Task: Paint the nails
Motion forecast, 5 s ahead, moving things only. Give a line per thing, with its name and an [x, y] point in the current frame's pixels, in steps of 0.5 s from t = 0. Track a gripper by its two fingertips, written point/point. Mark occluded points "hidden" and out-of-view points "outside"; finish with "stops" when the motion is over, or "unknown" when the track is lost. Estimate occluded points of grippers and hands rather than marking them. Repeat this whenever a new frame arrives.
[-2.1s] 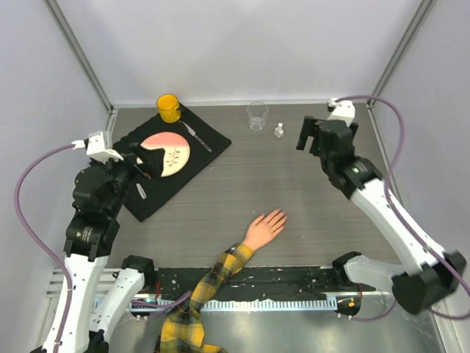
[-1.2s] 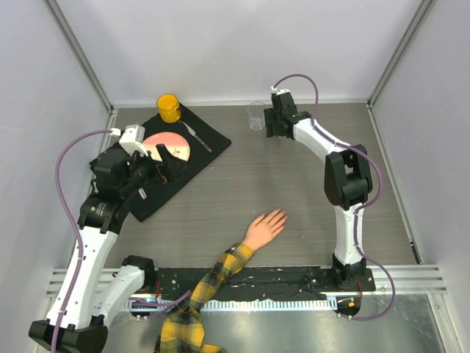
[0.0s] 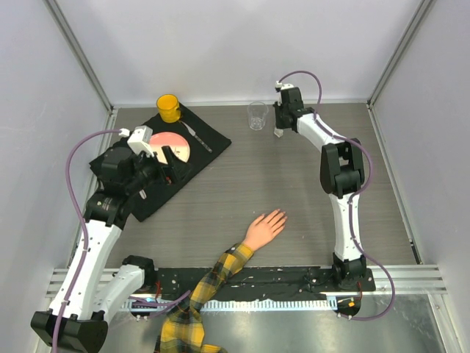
clear nail polish bottle: [278, 132] [271, 157] [248, 190] [241, 202] [238, 200] [235, 200] [233, 201] [233, 202] [233, 202] [233, 202] [227, 192]
robot's left gripper: [170, 166]/[191, 165] [201, 171]/[216, 176] [226, 179]/[234, 194] [222, 184]/[229, 199] [225, 186]/[230, 203] [232, 196]/[234, 210] [234, 200]/[235, 208] [235, 202]/[235, 208] [235, 203]/[236, 209] [236, 204]/[236, 209] [228, 189]/[230, 194]
robot's right gripper: [278, 125]/[281, 124] [271, 145]/[273, 145] [250, 180]/[253, 179] [243, 192]/[244, 190] [242, 191]/[243, 189] [237, 186]/[239, 184] [235, 191]/[236, 189] [233, 193]/[235, 190] [233, 192]/[234, 190] [233, 191]/[235, 189] [231, 184]/[240, 178]

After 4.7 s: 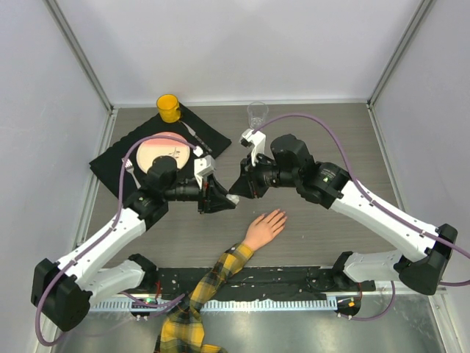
clear nail polish bottle: [232, 199] [222, 186] [218, 181] [219, 200] [218, 213] [209, 190] hidden [217, 209] [214, 206] [205, 195] [208, 199]
white nail polish brush cap: hidden hidden hidden hidden hidden [209, 181] hidden [217, 199] [214, 196] [207, 186] [209, 189]
robot's left gripper: [234, 199]/[235, 205] [220, 181]/[223, 185] [219, 180]/[223, 185] [220, 183]/[223, 188] [223, 218]/[223, 225] [209, 187]/[213, 192] [206, 183]/[211, 188] [212, 192]/[215, 197] [221, 219]/[220, 225] [207, 191]/[210, 197] [202, 186]/[206, 191]
robot's right gripper: [232, 188]/[234, 186] [228, 177]/[239, 173] [217, 171]/[225, 168] [219, 172]/[220, 171] [214, 210]/[213, 207] [211, 181]/[221, 172] [200, 179]/[211, 172] [205, 185]/[207, 183] [211, 214]/[210, 211] [206, 192]/[216, 180] [199, 184]/[207, 177]

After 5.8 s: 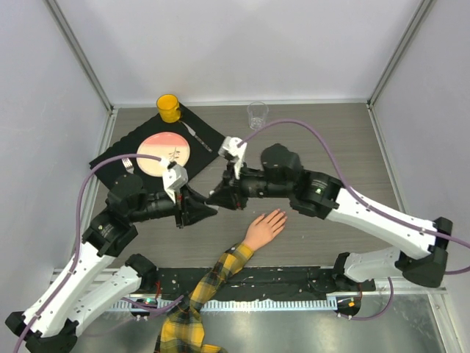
clear nail polish bottle: [211, 204] [219, 203] [202, 181] [199, 182] [208, 198] [203, 191] [194, 177] [193, 177] [198, 189] [210, 211] [202, 194]
white nail polish brush cap: [212, 194] [220, 195] [202, 174] [200, 173] [209, 187] [204, 181] [194, 168] [194, 168] [199, 178] [210, 201] [203, 185]
robot's left gripper: [215, 204]/[217, 210] [222, 206]/[223, 212] [204, 182]/[208, 187] [201, 181]/[205, 186] [208, 192]/[211, 198] [214, 208]/[215, 214] [196, 176]/[200, 181] [194, 177]/[199, 181] [204, 191]/[208, 196] [216, 213]/[216, 220] [201, 192]/[205, 198]
robot's right gripper: [207, 199]/[209, 196] [216, 208]/[216, 194] [211, 180]/[220, 171] [194, 177]/[203, 170] [200, 185]/[202, 182] [207, 212]/[203, 200] [209, 179]/[220, 169] [192, 173]/[202, 166] [198, 182]/[200, 180] [208, 208]/[206, 201] [210, 189]/[219, 175]

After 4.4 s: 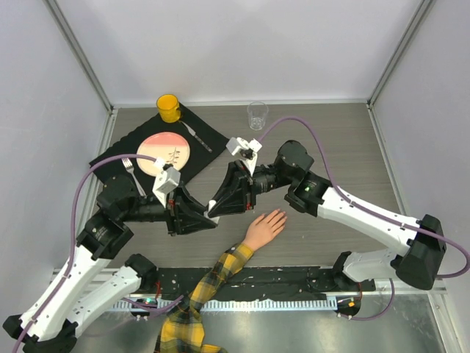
clear nail polish bottle: [211, 216] [204, 195] [197, 190] [200, 199] [212, 219] [207, 201] [195, 186] [198, 189] [214, 212] [209, 207] [201, 197]
white nail polish brush cap: [212, 205] [205, 187] [198, 181] [201, 190] [213, 209] [209, 193] [196, 178] [198, 179] [214, 200] [210, 197] [203, 188]
robot's left gripper: [217, 217]/[216, 223] [207, 196]/[209, 202] [197, 187]/[201, 192] [197, 188]/[201, 193] [216, 221]/[216, 228] [209, 198]/[212, 204] [199, 186]/[203, 191] [200, 186]/[204, 190] [221, 219]/[219, 225] [215, 211]/[215, 218] [204, 195]/[207, 201]
robot's right gripper: [208, 211]/[207, 207] [212, 190]/[219, 176] [195, 186]/[206, 172] [192, 181]/[193, 180] [210, 217]/[209, 213] [210, 204]/[214, 188] [196, 182]/[207, 171] [193, 180]/[199, 175] [213, 208]/[212, 206] [210, 204]/[209, 200] [211, 191]/[219, 175]

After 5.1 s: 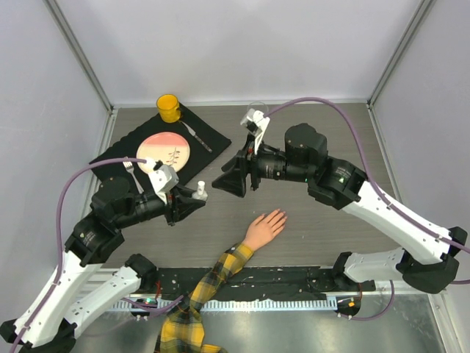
clear nail polish bottle: [200, 195] [198, 201] [198, 203] [199, 204] [201, 206] [203, 210] stops
robot's left gripper: [203, 195]/[206, 201] [201, 201]/[203, 207] [202, 202]/[204, 208] [202, 203]/[204, 209] [204, 204]/[206, 210] [206, 210]/[208, 216] stops
robot's right gripper: [212, 184]/[221, 169] [202, 190]/[211, 178] [200, 200]/[206, 190] [201, 199]/[202, 196] [202, 198]/[204, 195] [205, 204]/[207, 200] [206, 203]/[208, 199] [208, 201]/[209, 198] stops

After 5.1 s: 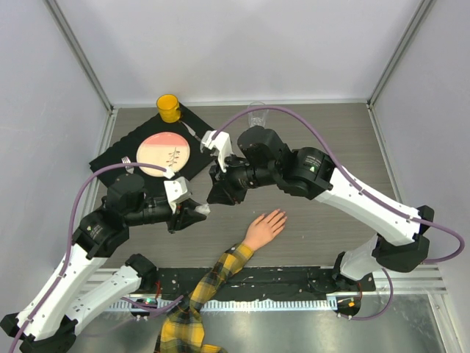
clear nail polish bottle: [202, 210] [202, 207] [212, 196] [245, 177] [253, 162] stops
robot's left gripper: [205, 210]/[207, 216] [204, 209]/[206, 216] [209, 194]/[212, 200] [251, 180]/[253, 184] [254, 162]/[257, 167] stops
robot's right gripper: [209, 199]/[211, 195] [212, 194]/[214, 190] [280, 197]/[284, 196] [300, 217]/[304, 217] [290, 219]/[293, 219] [289, 220]/[292, 220] stops

